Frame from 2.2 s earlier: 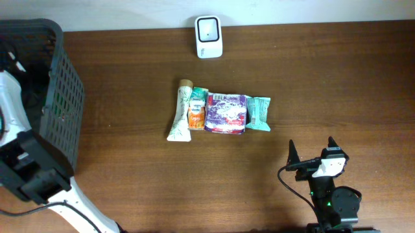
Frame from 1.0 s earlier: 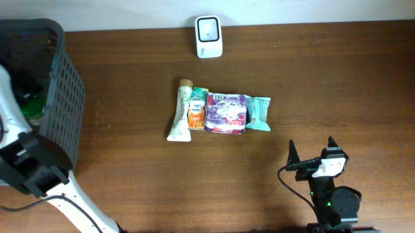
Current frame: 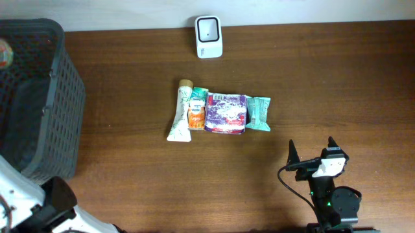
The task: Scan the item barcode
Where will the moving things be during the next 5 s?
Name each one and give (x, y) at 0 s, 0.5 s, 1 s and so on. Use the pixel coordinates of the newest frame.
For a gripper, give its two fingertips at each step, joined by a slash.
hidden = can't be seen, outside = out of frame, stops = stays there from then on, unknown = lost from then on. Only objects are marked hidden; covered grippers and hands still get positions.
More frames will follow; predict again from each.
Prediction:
green-lidded jar: (1, 54) (107, 38) (148, 56) (162, 81) (165, 86) stops
mint green wipes packet: (258, 113) (258, 113) (258, 113) (258, 113) (258, 113) (258, 113) (258, 113) (258, 113) (258, 113) (260, 114) (269, 115)
robot's left gripper: outside (97, 13)/(117, 2) (138, 42)/(158, 35) (152, 73)/(170, 69) (143, 62)/(170, 54) (117, 45)/(157, 39) (89, 129)/(132, 119) stops
robot's right gripper: (294, 141)/(328, 138) (294, 141)/(328, 138) (294, 141)/(328, 138) (294, 141)/(328, 138) (294, 141)/(328, 138) (294, 141)/(328, 138) (294, 141)/(328, 138) (285, 168)/(310, 137) (300, 86)/(339, 77) (268, 98)/(288, 103) (263, 106)/(276, 111)

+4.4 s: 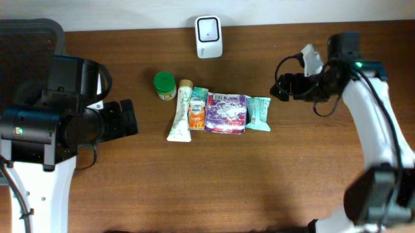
mint green wipes packet: (258, 113) (267, 115) (276, 117) (287, 119) (293, 121) stops
purple and pink pack: (226, 113) (225, 113) (225, 114) (224, 114) (224, 114) (224, 114) (222, 113) (213, 67) (211, 58) (216, 63) (221, 69)
robot's right gripper: (272, 92)/(296, 94) (264, 104)/(277, 110) (251, 115)/(257, 117) (283, 113)/(301, 118) (250, 97)/(271, 102) (230, 119)/(250, 123) (232, 124)/(232, 124) (227, 72)/(227, 72) (227, 69)/(227, 69) (226, 72)/(226, 72) (232, 79)/(232, 78)

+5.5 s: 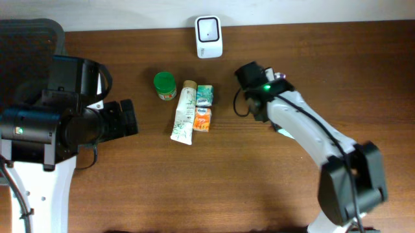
purple and pink pack: (272, 91) (242, 107) (235, 113) (234, 115) (224, 65) (214, 20) (232, 21) (313, 38) (410, 98) (412, 111) (412, 111)
small teal tissue pack: (204, 95) (204, 95) (204, 95) (204, 95) (207, 82) (209, 69) stops
robot's right gripper: (277, 104)/(277, 104) (212, 119)/(237, 102) (257, 94)/(276, 94) (247, 117)/(251, 117) (242, 59)/(242, 59) (211, 32)/(211, 32) (222, 34)/(222, 34) (362, 45)/(362, 45) outside (308, 47)/(320, 62) (210, 64)/(232, 56)

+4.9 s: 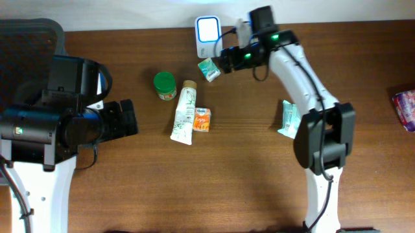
small teal tissue pack: (209, 69) (209, 69) (216, 80) (228, 100) (228, 104) (223, 104) (215, 104) (215, 104) hidden hidden hidden
robot's right gripper: (220, 64)/(245, 58) (204, 68)/(218, 62) (212, 80)/(213, 79) (228, 114)/(238, 109) (218, 103)/(228, 99) (223, 108)/(223, 108) (222, 96)/(224, 96) (213, 109)/(222, 100) (215, 110)/(222, 102) (208, 112)/(215, 102) (222, 109)/(222, 109)

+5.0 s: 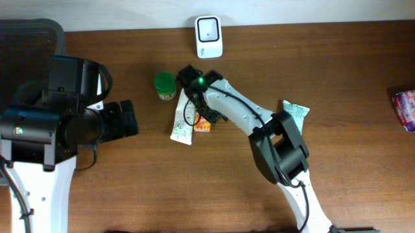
small teal tissue pack: hidden (221, 110) (235, 117) (235, 117) (229, 120) (228, 80) (232, 84) (238, 113) (237, 115) (235, 106) (231, 80)
robot's right gripper: (222, 109)/(222, 109) (223, 111)/(223, 111) (249, 108)/(256, 110) (238, 118)/(243, 118) (234, 120)/(234, 120) (233, 82)/(233, 82) (238, 88)/(238, 88) (237, 117)/(248, 115) (236, 114)/(246, 113) (227, 113)/(227, 113) (235, 86)/(235, 86)

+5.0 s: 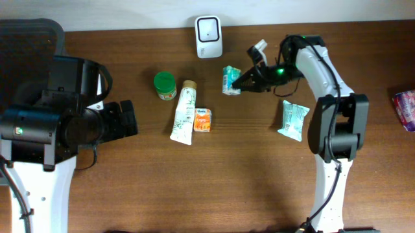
small teal tissue pack: (231, 80) (242, 85) (251, 84) (244, 88) (239, 92) (237, 89) (235, 84) hidden hidden hidden (386, 100)
robot's right gripper: (235, 86)/(235, 86) (254, 87)/(254, 87) (252, 89)/(252, 89) (244, 94)/(244, 94) (242, 97)/(242, 97) (241, 96)/(241, 96) (248, 48)/(248, 48) (221, 12)/(221, 12) (222, 26)/(222, 26) (360, 63)/(360, 63) (385, 105)/(391, 107)

